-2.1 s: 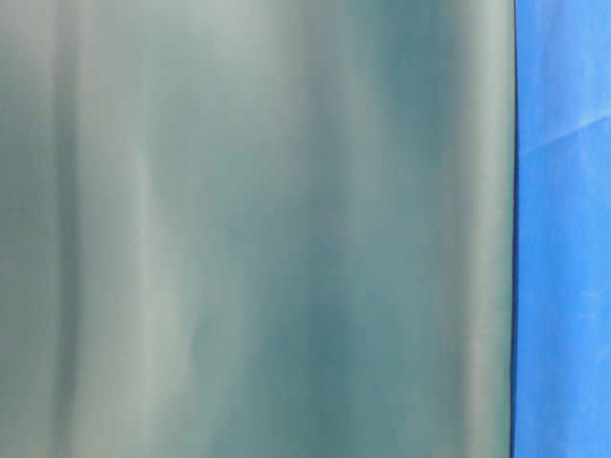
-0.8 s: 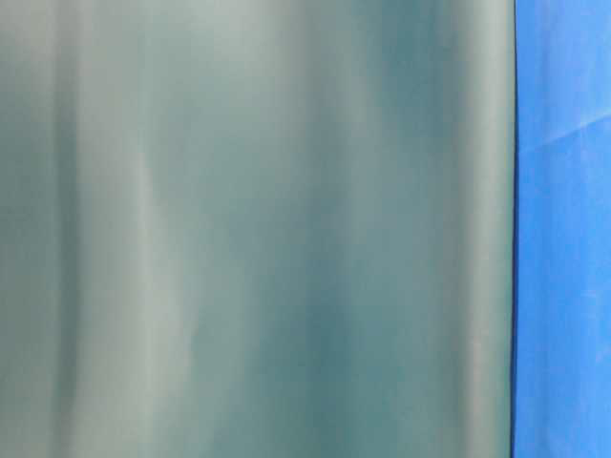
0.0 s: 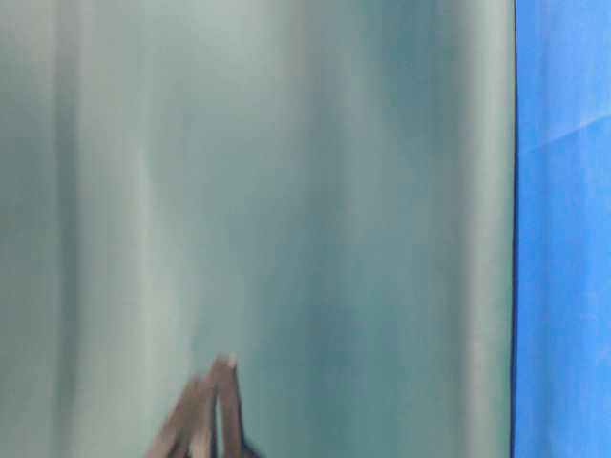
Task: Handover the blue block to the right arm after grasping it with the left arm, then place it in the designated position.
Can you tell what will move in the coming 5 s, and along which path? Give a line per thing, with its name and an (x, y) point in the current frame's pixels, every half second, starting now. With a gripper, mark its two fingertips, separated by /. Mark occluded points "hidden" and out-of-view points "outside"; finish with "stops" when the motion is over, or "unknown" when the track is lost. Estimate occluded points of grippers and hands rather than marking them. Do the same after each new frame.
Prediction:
robot's left gripper: (205, 367)/(173, 397) (231, 215)/(207, 205) (284, 210)/(267, 194) (342, 233)/(345, 227) (349, 232)/(354, 227) (348, 231)/(352, 226) (348, 232)/(352, 227) (355, 230)/(361, 224) (531, 212)/(586, 201) outside outside

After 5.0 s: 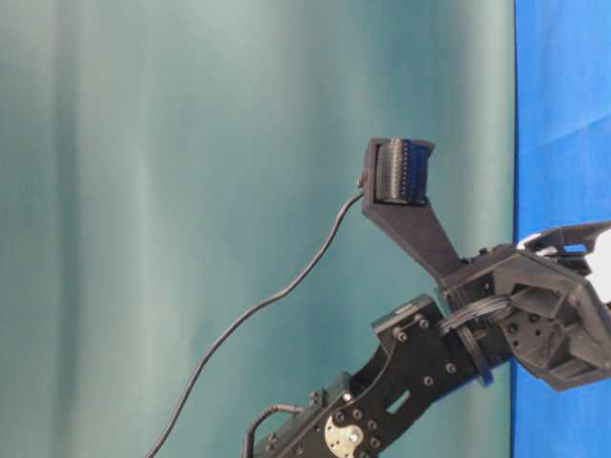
blue block: hidden hidden hidden hidden (372, 253) (353, 255) (334, 258) (314, 260) (269, 264) (219, 280) (208, 283)
robot's left gripper: outside outside outside (470, 220)/(491, 216) (335, 239)/(337, 238) (334, 240)/(336, 239) (333, 240)/(334, 239) (334, 240)/(335, 239) (281, 243)/(274, 242) (206, 265)/(189, 268) (203, 265)/(185, 268)

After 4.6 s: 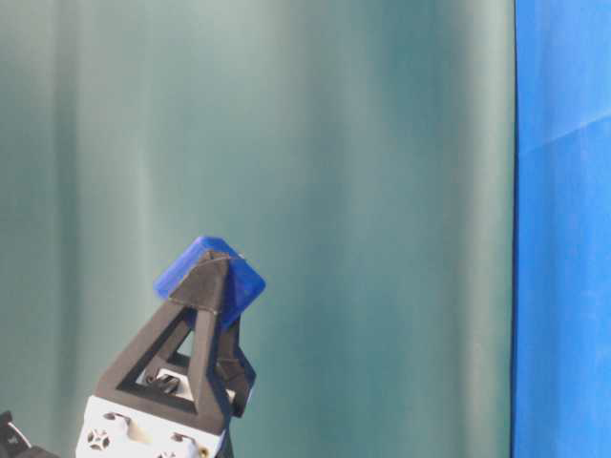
robot's right gripper: outside outside outside outside outside outside outside (187, 13)/(60, 43) (185, 201)/(59, 226) (199, 286)/(74, 308) (197, 288)/(83, 308)

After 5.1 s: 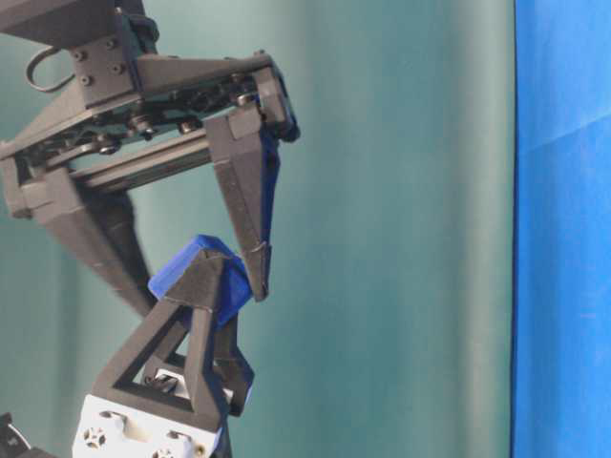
blue block: (204, 281) (202, 281) (201, 282) (199, 283) (196, 254) (181, 153) (179, 124) (182, 117) (186, 106) stops
robot's left gripper: (201, 265)/(182, 268) (200, 266)/(181, 268) (200, 265)/(180, 269) (204, 264)/(166, 272) (204, 267)/(166, 276) (202, 294)/(163, 311) (203, 302)/(165, 321) stops
robot's right gripper: (191, 289)/(105, 306) (184, 290)/(119, 304) (188, 290)/(123, 304) (189, 290)/(125, 304) (183, 252)/(120, 267) (166, 142)/(108, 158) (167, 119)/(109, 136) (143, 114)/(117, 133) (111, 113)/(133, 127) stops

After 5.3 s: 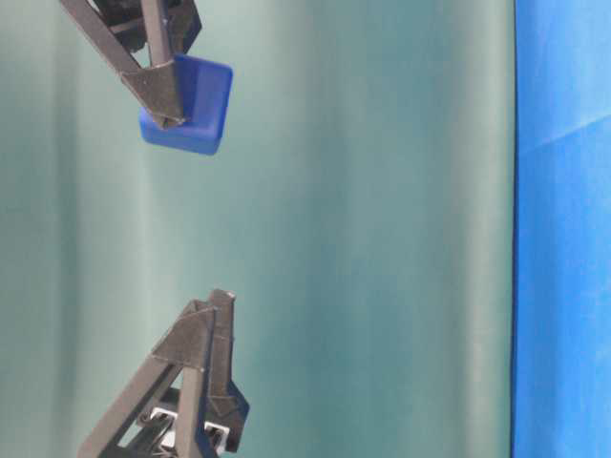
blue block: (186, 104) (186, 104) (196, 101) (244, 74) (291, 49) (300, 47) (356, 58) (476, 133) (594, 206) hidden hidden
robot's right gripper: (108, 113)/(136, 126) (108, 113)/(136, 126) (120, 112)/(147, 124) (204, 88)/(223, 97) (232, 74)/(247, 83) (239, 72)/(253, 80) (305, 100)/(313, 106) (458, 199)/(455, 197) (542, 272)/(534, 262) (599, 309)/(590, 294) (605, 312)/(596, 297)

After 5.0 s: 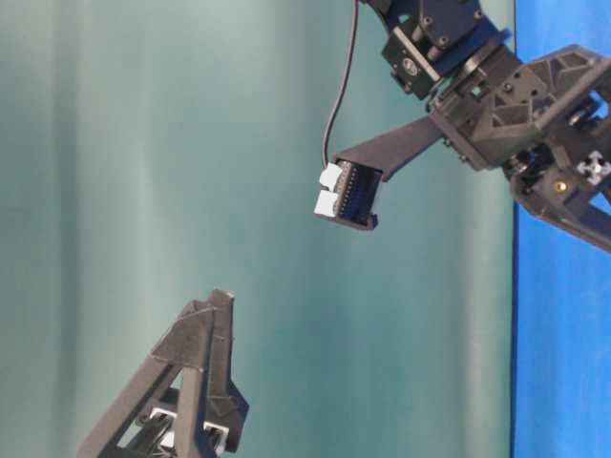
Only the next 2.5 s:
robot's right gripper: (604, 313)/(596, 297) (600, 331)/(587, 293) (474, 299)/(482, 269) (301, 196)/(335, 184) (199, 82)/(247, 89) (161, 76)/(211, 92)

